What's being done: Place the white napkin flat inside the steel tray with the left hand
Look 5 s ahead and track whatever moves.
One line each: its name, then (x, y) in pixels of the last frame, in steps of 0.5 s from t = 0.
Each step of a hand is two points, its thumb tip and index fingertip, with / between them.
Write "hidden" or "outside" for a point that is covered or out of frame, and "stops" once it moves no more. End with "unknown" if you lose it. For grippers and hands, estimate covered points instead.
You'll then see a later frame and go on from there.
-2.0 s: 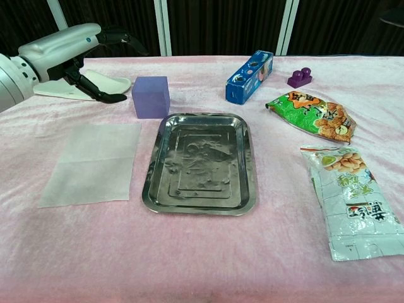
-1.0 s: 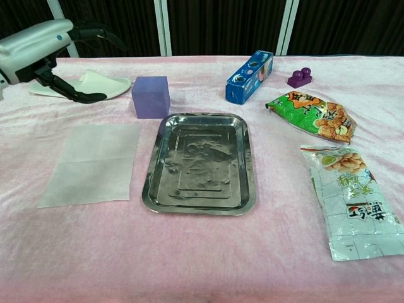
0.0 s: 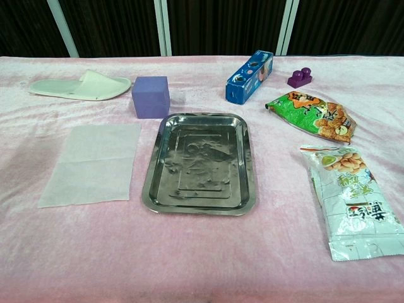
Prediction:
white napkin: (94, 163) (94, 163) (94, 163) (94, 163) (95, 163) (95, 161) (95, 160) (94, 160) (93, 159) (97, 146) (107, 130)
left robot hand: outside (13, 185)/(39, 149) (42, 205)/(69, 169) (36, 214)/(63, 179) (39, 205)/(59, 184) (41, 198)/(59, 183) (39, 191)/(52, 183) (37, 188)/(47, 182) (33, 177)/(40, 173) (40, 153)/(41, 150) (66, 134)/(68, 131)

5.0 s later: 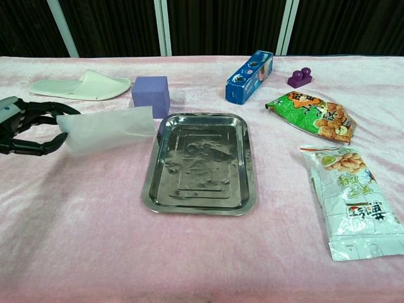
white napkin: (107, 130) (125, 140) (157, 153) (177, 170) (189, 167) (200, 161) (203, 162) (206, 165) (206, 163) (210, 160) (209, 157)
left robot hand: (66, 134)/(68, 131) (88, 139)/(90, 133) (116, 165)/(119, 157) (118, 169)/(123, 164) (132, 171)/(136, 167) (153, 167)/(155, 161) (162, 165)/(163, 160) (169, 171)/(169, 164) (169, 167)/(169, 160) (170, 162)/(169, 154) (171, 157)/(170, 150)

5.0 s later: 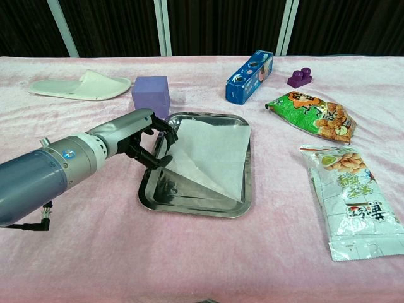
white napkin: (209, 157) (209, 150) (212, 154) (212, 160) (212, 160) (212, 160) (211, 160) (210, 163) (210, 163) (210, 163) (205, 166)
left robot hand: (171, 157)/(170, 150) (171, 173)/(182, 133) (160, 161)/(174, 114) (167, 149)/(187, 104) (193, 151)/(218, 108) (208, 163)/(233, 124) (204, 169)/(228, 133) (202, 173)/(227, 138) (198, 174)/(224, 142) (198, 169)/(222, 146) (193, 170)/(219, 150)

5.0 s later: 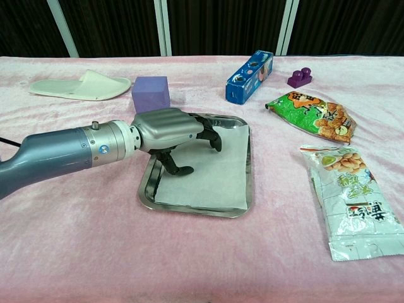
left robot hand: (193, 170)/(219, 150) (191, 167)/(216, 148) (185, 167)/(212, 148) (184, 168)/(213, 149) (185, 166)/(214, 147) (187, 163)/(216, 147) (190, 161)/(218, 147) (188, 163)/(219, 147) (189, 148)/(225, 117) (153, 110)/(184, 67) outside

